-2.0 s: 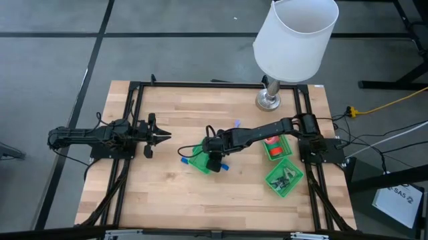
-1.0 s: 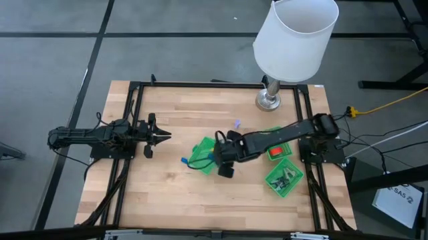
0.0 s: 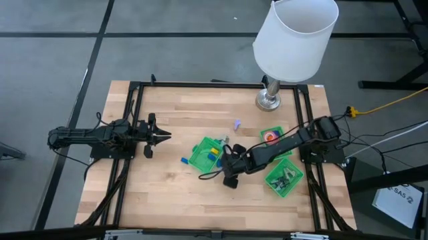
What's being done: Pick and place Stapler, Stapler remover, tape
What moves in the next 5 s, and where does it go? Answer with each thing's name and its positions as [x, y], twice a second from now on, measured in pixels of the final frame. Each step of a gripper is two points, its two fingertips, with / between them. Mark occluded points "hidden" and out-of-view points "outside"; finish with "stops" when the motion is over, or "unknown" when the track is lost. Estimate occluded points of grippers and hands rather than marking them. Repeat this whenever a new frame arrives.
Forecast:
robot's right gripper: [225, 170]/[227, 163] [224, 171]/[226, 166] [225, 170]/[226, 167] [226, 165]/[226, 162] [206, 158]/[207, 154] [204, 153]/[206, 150] [207, 148]/[209, 145] [208, 148]/[211, 144] [206, 146]/[209, 140] [223, 152]/[224, 146] [225, 168]/[226, 162]

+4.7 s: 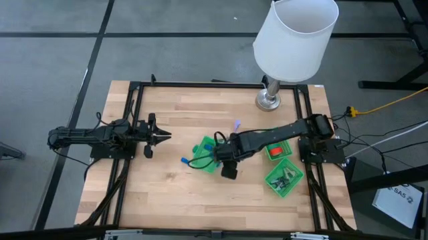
blue block: [213, 156] hidden hidden hidden hidden hidden hidden [197, 149] hidden hidden hidden
robot's right gripper: [227, 162]/[229, 156] [222, 167]/[222, 161] [218, 163]/[215, 158] [221, 166]/[217, 162] [220, 167]/[217, 164] [222, 169]/[220, 166] [214, 172]/[213, 169] [198, 156]/[198, 153] [198, 150]/[199, 147] [201, 147]/[202, 144] [201, 147]/[203, 143]

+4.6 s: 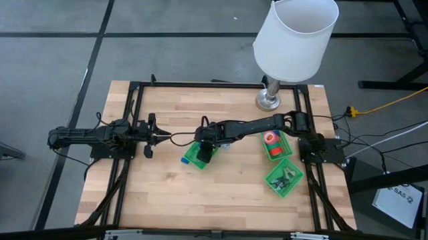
green plastic basket: [201, 151] [201, 151] [201, 151] [201, 151] [201, 149] [200, 139] [199, 123] [197, 115] stops
yellow block: hidden hidden hidden hidden hidden hidden [201, 120] [197, 112] stops
robot's right gripper: [201, 147]/[203, 144] [201, 147]/[203, 143] [198, 150]/[200, 146] [192, 164]/[192, 160] [194, 169]/[194, 168] [202, 159]/[202, 159] [206, 135]/[206, 135] [215, 129]/[215, 128] [215, 135]/[216, 131] [215, 141]/[218, 137] [215, 142]/[219, 138]

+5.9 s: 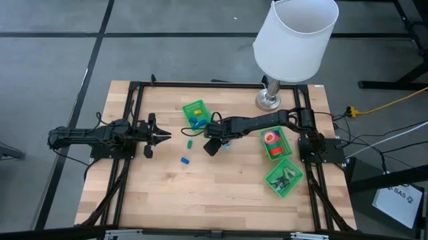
light blue staple remover: [225, 143] [225, 143] hidden hidden hidden hidden hidden hidden [214, 165] stops
robot's right gripper: [214, 142]/[217, 139] [214, 143]/[217, 139] [216, 149]/[214, 144] [213, 150]/[207, 145] [217, 143]/[210, 137] [214, 142]/[210, 138] [212, 143]/[210, 140] [207, 138]/[206, 137] [213, 138]/[214, 130] [215, 141]/[217, 134] [217, 137]/[219, 133]

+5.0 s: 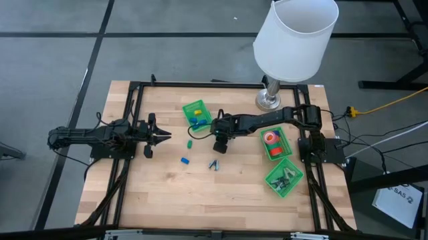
robot's right gripper: [217, 137]/[219, 133] [209, 137]/[209, 134] [199, 125]/[200, 122] [200, 121]/[201, 117] [199, 125]/[202, 116] [192, 134]/[194, 123] [192, 149]/[189, 138] [192, 149]/[186, 141] [193, 148]/[186, 142] [193, 148]/[186, 141] [191, 145]/[188, 143]

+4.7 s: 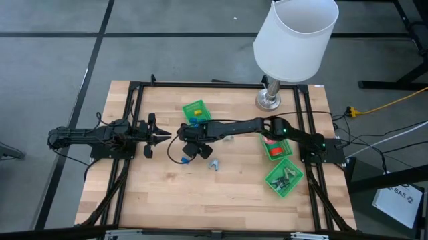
robot's right gripper: [192, 147]/[186, 141] [190, 145]/[189, 143] [187, 147]/[186, 145] [186, 133]/[185, 130] [190, 120]/[190, 117] [194, 111]/[195, 109] [195, 111]/[196, 108] [194, 112]/[195, 108] [194, 118]/[196, 110] [198, 138]/[199, 130] [199, 152]/[198, 143]

